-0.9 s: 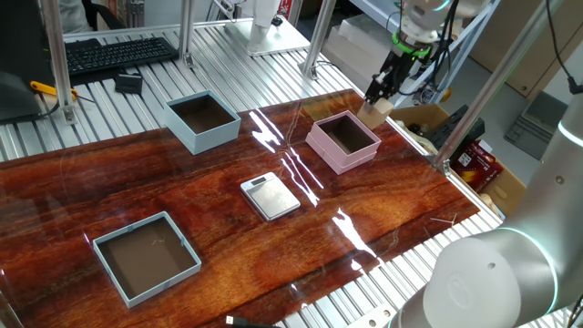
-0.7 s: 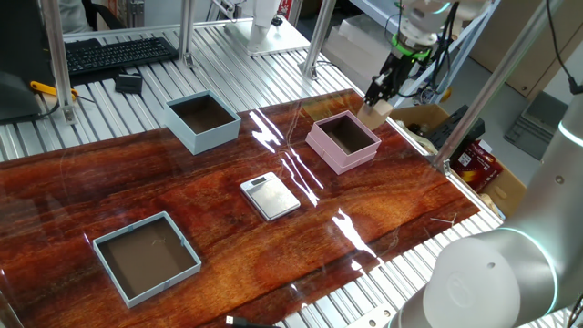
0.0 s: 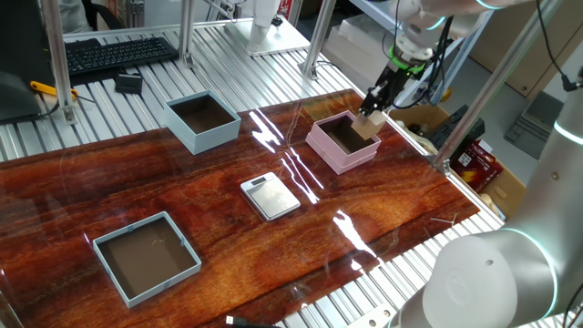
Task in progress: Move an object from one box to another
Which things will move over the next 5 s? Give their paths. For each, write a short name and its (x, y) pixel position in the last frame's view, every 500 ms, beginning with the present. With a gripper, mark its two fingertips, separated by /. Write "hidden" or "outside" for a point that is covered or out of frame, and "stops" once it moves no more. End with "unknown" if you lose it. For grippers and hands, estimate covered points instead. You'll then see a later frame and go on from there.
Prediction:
wooden block: (368, 125) (366, 128) (360, 127) (355, 128) (351, 129) stops
gripper: (361, 121)/(374, 115) (359, 124)/(371, 119) (353, 123)/(366, 118) (346, 123)/(359, 118) stops

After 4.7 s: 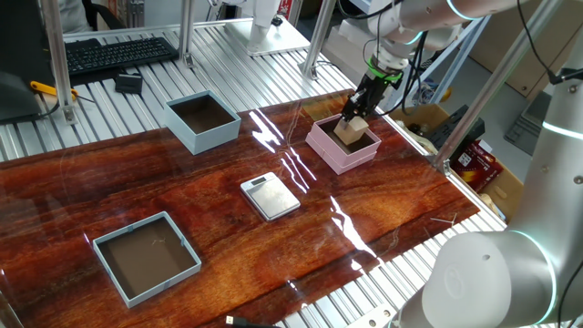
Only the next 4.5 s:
wooden block: (351, 129) (349, 132) (347, 134) (346, 136) (346, 136) (346, 136) (346, 136) (344, 137) stops

